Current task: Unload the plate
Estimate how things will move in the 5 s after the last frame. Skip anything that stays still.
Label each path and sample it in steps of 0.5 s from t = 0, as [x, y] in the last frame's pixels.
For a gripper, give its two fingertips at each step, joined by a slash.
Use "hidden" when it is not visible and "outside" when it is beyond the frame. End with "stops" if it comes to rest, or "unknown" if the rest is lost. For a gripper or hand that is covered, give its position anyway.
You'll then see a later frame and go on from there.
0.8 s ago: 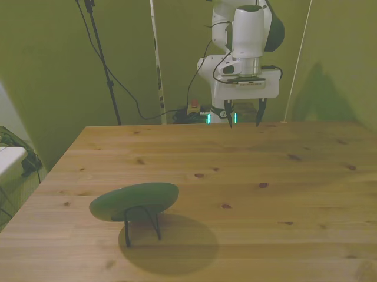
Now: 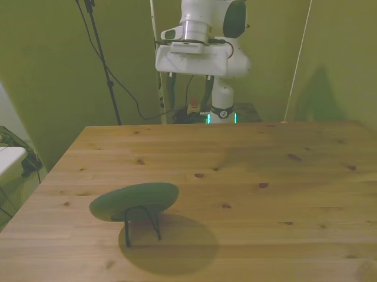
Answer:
gripper: [172, 106]/[199, 109] [126, 121]/[153, 128] [124, 154]/[157, 162] [139, 155]/[174, 159] [132, 158]/[166, 158] [122, 169]/[157, 170] [132, 185]/[164, 187] [140, 188]/[176, 190] [149, 187]/[185, 189] [152, 187]/[183, 188] [157, 189]/[173, 190]

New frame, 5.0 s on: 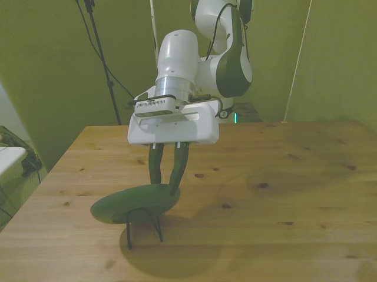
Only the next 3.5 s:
green plate: [135, 204] [131, 203] [127, 203] [148, 183] [207, 167] [233, 181] [229, 193] [228, 195]
gripper: [157, 189]/[173, 190] [164, 190]/[166, 190] [163, 188]/[163, 188] [180, 162]/[180, 162] [251, 135]/[251, 135] [268, 176]/[268, 176] [264, 192]/[264, 192] [263, 191]/[263, 191]

